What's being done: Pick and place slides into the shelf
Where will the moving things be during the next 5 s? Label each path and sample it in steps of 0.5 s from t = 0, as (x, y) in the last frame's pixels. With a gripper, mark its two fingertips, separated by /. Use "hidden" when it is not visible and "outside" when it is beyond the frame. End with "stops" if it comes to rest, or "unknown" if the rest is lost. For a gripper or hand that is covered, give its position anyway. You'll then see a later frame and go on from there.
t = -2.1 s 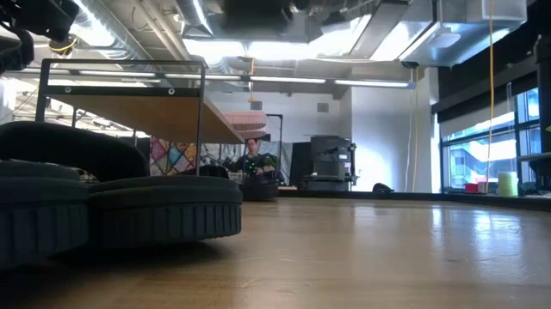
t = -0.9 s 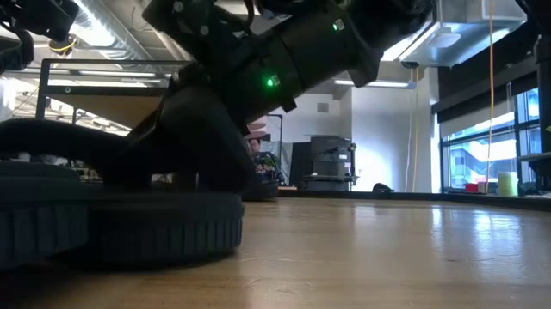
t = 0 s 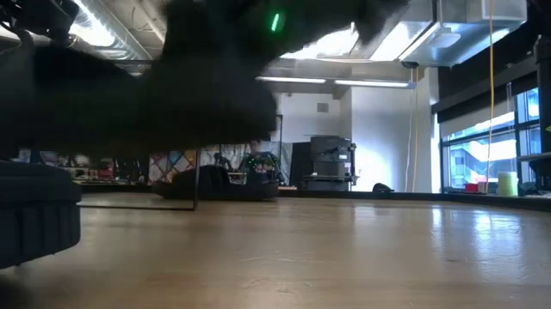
black slide with smooth strap: (129, 103) (297, 56) (291, 96) (286, 136) (280, 176) (270, 174) (269, 174) (269, 184) (270, 185) stops
robot's right gripper: (122, 97)/(123, 97) (271, 54)/(270, 55) (306, 140)/(305, 140) (274, 166)/(273, 165) (267, 161)/(266, 160) (258, 152)/(258, 152) (259, 153)/(257, 150) (260, 156)/(256, 148) (260, 156)/(256, 148) (262, 159)/(256, 145) (305, 135)/(306, 135)

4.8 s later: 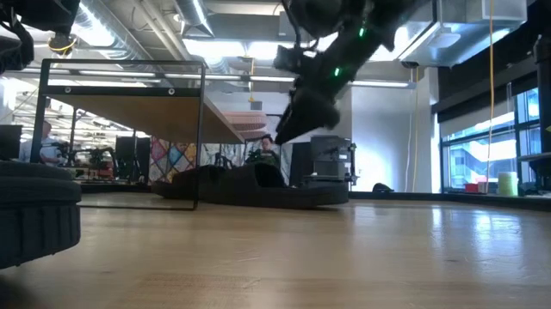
black slide with smooth strap: (271, 189) (271, 189) (271, 189) (275, 189) (280, 190) (284, 191) (273, 189) (250, 187) (218, 183) (199, 168) (191, 172)
robot's right gripper: (276, 143)/(276, 133) (321, 149)/(316, 146) (336, 182)/(323, 170) (339, 186)/(323, 172) (334, 170)/(319, 158) (342, 214)/(324, 195) (339, 201)/(335, 197) (306, 188)/(305, 186) (294, 188)/(292, 186) (258, 176)/(257, 174) (250, 191)/(248, 189)

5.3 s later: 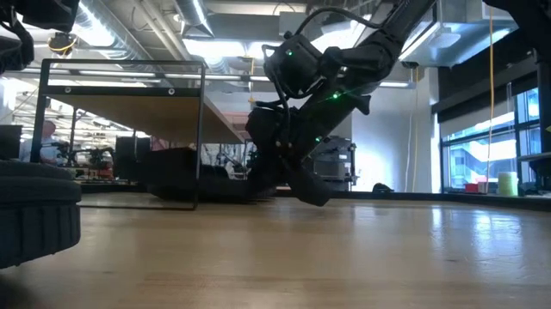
robot's right gripper: (249, 192)/(247, 186) (251, 194)/(248, 187) (251, 194)/(248, 187) (254, 198)/(250, 188) (257, 202)/(247, 183) (262, 183)/(255, 159) (232, 151)/(231, 125) outside/(148, 9) outside outside outside

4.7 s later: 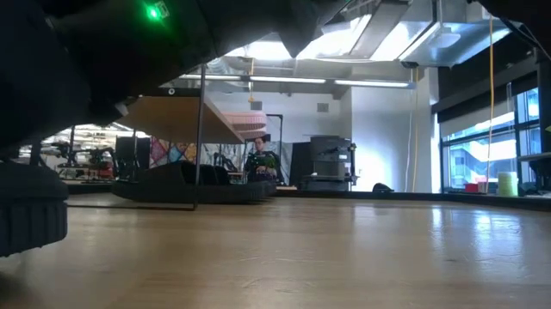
black slide with ribbed strap: (17, 207) (17, 207) (12, 205) (15, 205) (18, 204) (32, 193) (94, 135) (156, 77) (251, 56) (340, 83) (351, 100)
robot's right gripper: outside outside outside outside outside outside outside outside (255, 37)/(255, 38) (330, 84)/(330, 84) (356, 117)/(356, 118)

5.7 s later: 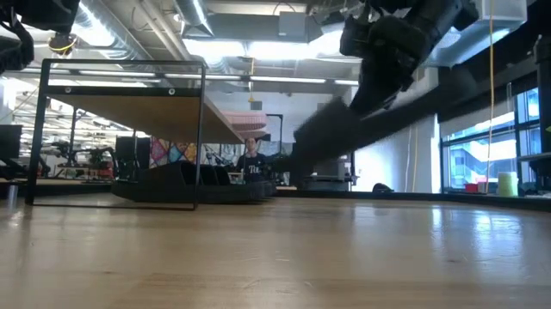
black slide with ribbed strap: (366, 125) (314, 146) (290, 176) (287, 189) (287, 190) (287, 190) (287, 191) (261, 190) stops
wooden shelf with black metal frame: (149, 130) (149, 130) (149, 130) (149, 130) (149, 130) (149, 130) (149, 130) (134, 130) stops
robot's right gripper: (345, 123)/(345, 123) (303, 136)/(303, 136) (281, 161)/(281, 162) (281, 165)/(280, 166) (288, 165)/(288, 167) (349, 164)/(349, 165) (389, 200)/(386, 199) (362, 206)/(359, 205) (376, 188)/(375, 190) (308, 122)/(306, 131) (270, 165)/(269, 171)

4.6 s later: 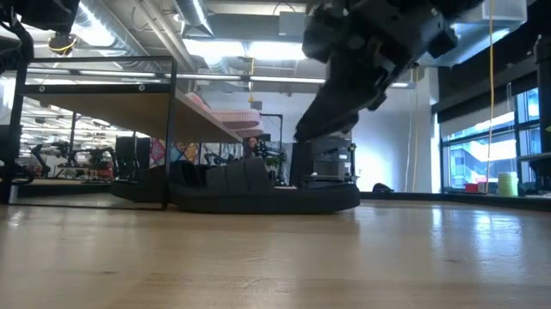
black slide with ribbed strap: (262, 190) (261, 190) (258, 190) (253, 189) (253, 189) (253, 189) (253, 189) (253, 189) (253, 189) (240, 188) (223, 188)
robot's left gripper: (63, 18)/outside (63, 18)/outside (63, 18)/outside (63, 18)/outside (35, 21)/outside (14, 18)/outside outside (14, 81)/outside (35, 70)/(20, 49) (39, 68)/(26, 46) (42, 66)/(29, 45)
robot's right gripper: (300, 130)/(297, 138) (263, 178)/(263, 184) (210, 196)/(214, 199) (202, 173)/(205, 179) (269, 118)/(268, 129) (312, 145)/(309, 152) (331, 164)/(329, 169) (371, 180)/(369, 181) (365, 184)/(363, 185) (345, 202)/(345, 202) (322, 210)/(323, 211)

